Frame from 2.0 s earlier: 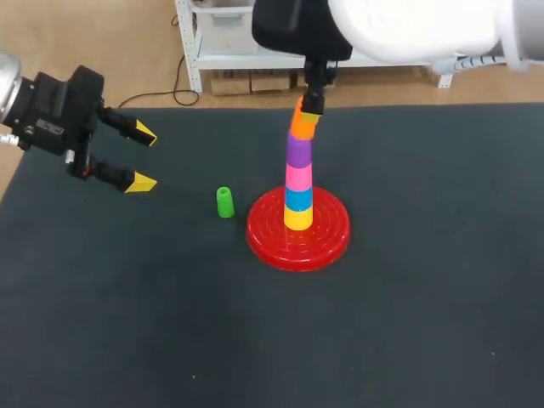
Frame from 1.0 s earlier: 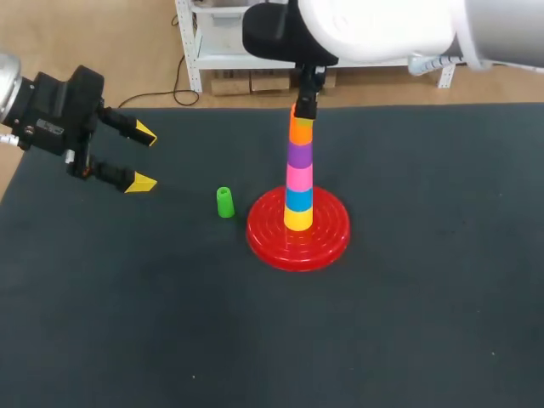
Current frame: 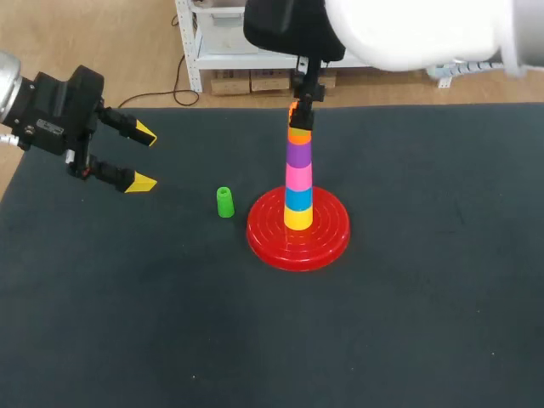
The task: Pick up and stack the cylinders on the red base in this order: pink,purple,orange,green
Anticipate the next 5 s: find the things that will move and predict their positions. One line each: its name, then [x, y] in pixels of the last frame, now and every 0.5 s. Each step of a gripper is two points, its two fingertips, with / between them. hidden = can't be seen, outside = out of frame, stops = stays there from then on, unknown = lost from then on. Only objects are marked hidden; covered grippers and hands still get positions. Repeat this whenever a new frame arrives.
robot's right gripper: [299, 133]/[305, 88] [276, 142]/[277, 92] [243, 164]/[244, 116] [229, 177]/[236, 135] [222, 190]/[230, 149] [223, 192]/[235, 153] [223, 196]/[236, 157] [224, 203]/[237, 165] [221, 208]/[235, 172] [221, 213]/[236, 176] [227, 203]/[232, 191]

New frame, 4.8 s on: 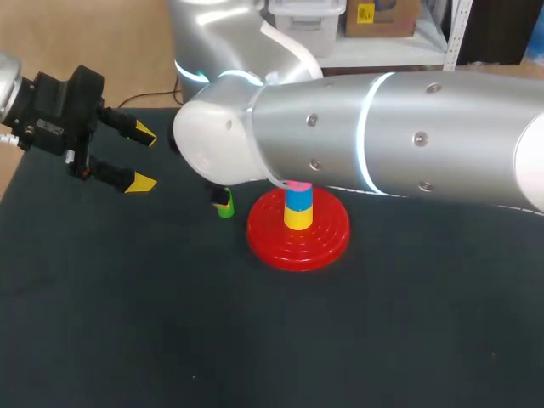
green cylinder: [225, 202] [223, 203] [222, 203] [224, 202] [225, 201] [225, 201] [225, 201] [225, 201] [225, 201] [224, 199] [224, 162]
robot's right gripper: [225, 207]/[234, 184] [229, 201]/[232, 192] [233, 195]/[234, 194] [230, 200]/[239, 179] [222, 210]/[239, 174] [218, 211]/[235, 175] [220, 212]/[237, 176] [220, 211]/[237, 177] [227, 201]/[232, 191] [226, 199]/[231, 189] [224, 164]/[229, 153]

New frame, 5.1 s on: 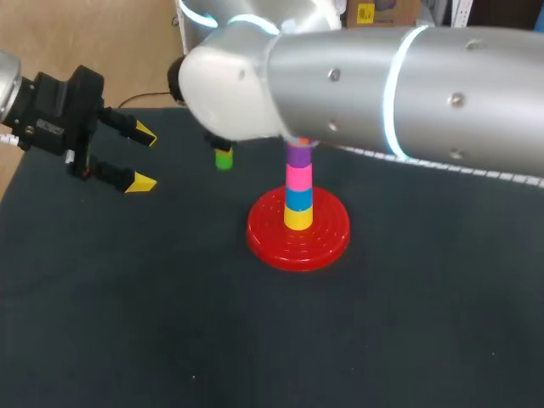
green cylinder: [224, 155] [233, 94] [266, 40] [297, 55] [309, 66] [307, 76] [306, 86] [304, 92] [302, 95] stops
robot's right gripper: [226, 154]/[231, 143] [235, 92]/[241, 80] [270, 37]/[275, 23] [310, 41]/[312, 28] [320, 74]/[322, 61] [313, 80]/[314, 68] [312, 86]/[313, 73] [308, 90]/[310, 78] [306, 92]/[307, 79] stops

